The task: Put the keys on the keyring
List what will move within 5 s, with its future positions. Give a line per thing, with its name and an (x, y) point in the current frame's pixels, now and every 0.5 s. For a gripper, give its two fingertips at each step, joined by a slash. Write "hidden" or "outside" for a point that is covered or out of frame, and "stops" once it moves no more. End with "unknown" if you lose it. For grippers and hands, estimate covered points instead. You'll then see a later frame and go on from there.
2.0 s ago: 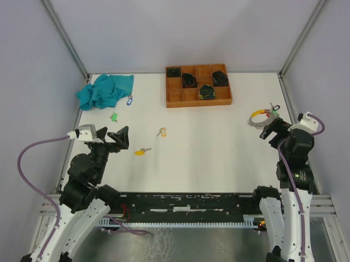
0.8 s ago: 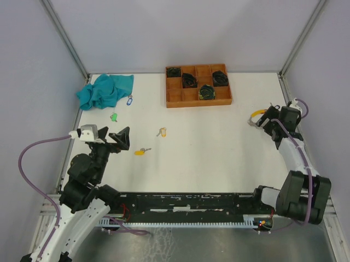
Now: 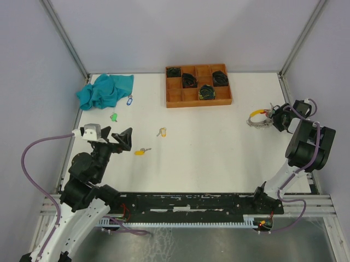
large metal keyring with yellow sleeve: (261, 117) (254, 116) (237, 122) (231, 125) (226, 127) (221, 129) (221, 129) (221, 129) (216, 131) (206, 136) (195, 140)
robot's left gripper: (111, 126)/(130, 127) (115, 126)/(134, 128) (127, 127)/(145, 131) (133, 127)/(150, 133) (136, 128)/(153, 134) (136, 129)/(153, 135) (136, 129)/(152, 135) (136, 129)/(152, 135) (137, 130)/(153, 136) (151, 131)/(165, 138) (171, 128)/(181, 140)
robot's right gripper: (269, 116)/(274, 124) (263, 121)/(263, 121) (240, 128)/(240, 128) (213, 141)/(213, 141) (223, 145)/(229, 145) (227, 143)/(233, 143) (228, 138)/(232, 139) (230, 138)/(231, 138) (231, 135)/(231, 135) (215, 129)/(215, 129) (199, 135)/(199, 135)

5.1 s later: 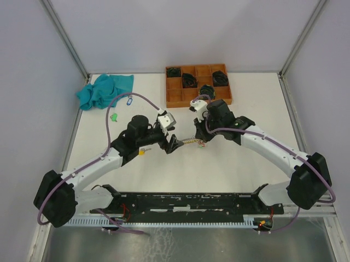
large metal keyring with yellow sleeve: (192, 141) (189, 143) (190, 146) (189, 150) (185, 152) (182, 153) (181, 152) (181, 153) (180, 153) (178, 150) (178, 148)
robot's left gripper: (175, 129)/(183, 143) (183, 136)/(186, 150) (182, 140)/(183, 150) (184, 142)/(185, 151) (185, 140)/(187, 146) (181, 135)/(183, 140) (182, 139)/(183, 144) (183, 141)/(183, 143) (182, 146)/(182, 146) (179, 142)/(179, 142) (175, 140)/(175, 140)
robot's right gripper: (197, 136)/(197, 136) (191, 137)/(191, 137) (190, 138)/(190, 138) (190, 137)/(190, 137) (188, 139)/(188, 139) (186, 144)/(186, 144) (185, 142)/(185, 142) (183, 142)/(183, 142) (182, 145)/(182, 145) (185, 141)/(186, 138) (186, 139)/(187, 134)

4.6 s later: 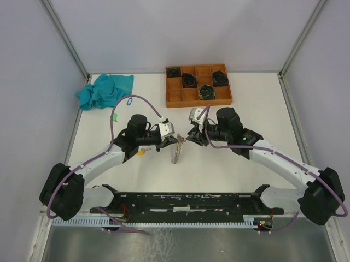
large metal keyring with yellow sleeve: (178, 149) (179, 148) (179, 147) (178, 147) (178, 147) (178, 147) (182, 146) (185, 150) (187, 152) (188, 150) (189, 147)
robot's left gripper: (177, 141)/(177, 141) (176, 138)/(176, 138) (177, 139)/(177, 139) (177, 138)/(177, 138) (177, 137)/(177, 137) (177, 138)/(177, 138) (173, 129)/(176, 136) (165, 123)/(171, 133) (172, 132)/(177, 141) (166, 131)/(172, 140) (154, 132)/(162, 136)
robot's right gripper: (186, 138)/(188, 134) (184, 139)/(185, 134) (181, 143)/(181, 138) (182, 141)/(182, 136) (179, 137)/(180, 134) (179, 136)/(179, 136) (186, 138)/(186, 138) (188, 139)/(188, 139) stops

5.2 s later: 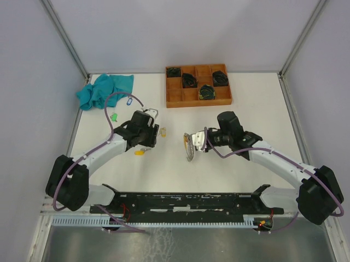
key with solid yellow tag: (142, 152) (142, 152) (142, 152) (142, 152) (148, 149) (165, 149) (169, 155) (170, 157) (169, 161) stops
robot's left gripper: (147, 140)/(155, 142) (140, 145)/(145, 145) (139, 149)/(143, 149) (141, 150)/(142, 150) (149, 143)/(149, 143) (164, 139)/(164, 139) (168, 149)/(168, 149) (170, 151)/(170, 151) (165, 155)/(168, 156) (163, 150)/(170, 152) (160, 152)/(164, 153)

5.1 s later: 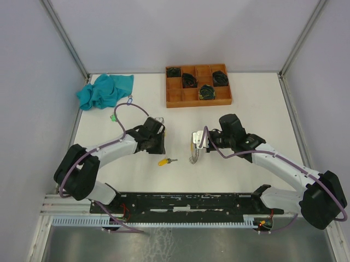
key with solid yellow tag: (167, 162) (167, 162) (167, 162) (167, 163) (168, 162) (168, 158) (169, 157) (169, 157) (170, 157) (169, 148) (171, 136)
robot's left gripper: (161, 153)/(164, 153) (164, 156)/(168, 156) (166, 158)/(167, 158) (166, 159)/(167, 159) (167, 158)/(167, 158) (168, 150)/(168, 150) (167, 151)/(167, 151) (167, 151)/(168, 152) (167, 153)/(167, 153) (167, 143)/(167, 143) (170, 133)/(170, 133)

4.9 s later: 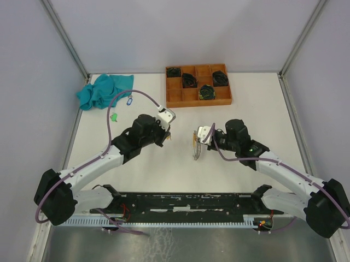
large metal keyring with yellow sleeve: (196, 145) (193, 148) (189, 151) (186, 152) stops
key with solid yellow tag: (168, 137) hidden hidden hidden (182, 146) stops
robot's left gripper: (170, 133)/(170, 133) (179, 137)/(179, 137) (181, 148)/(181, 148) (182, 147)/(182, 147) stops
robot's right gripper: (198, 138)/(198, 138) (194, 141)/(194, 141) (190, 144)/(190, 144) (188, 146)/(188, 146) stops

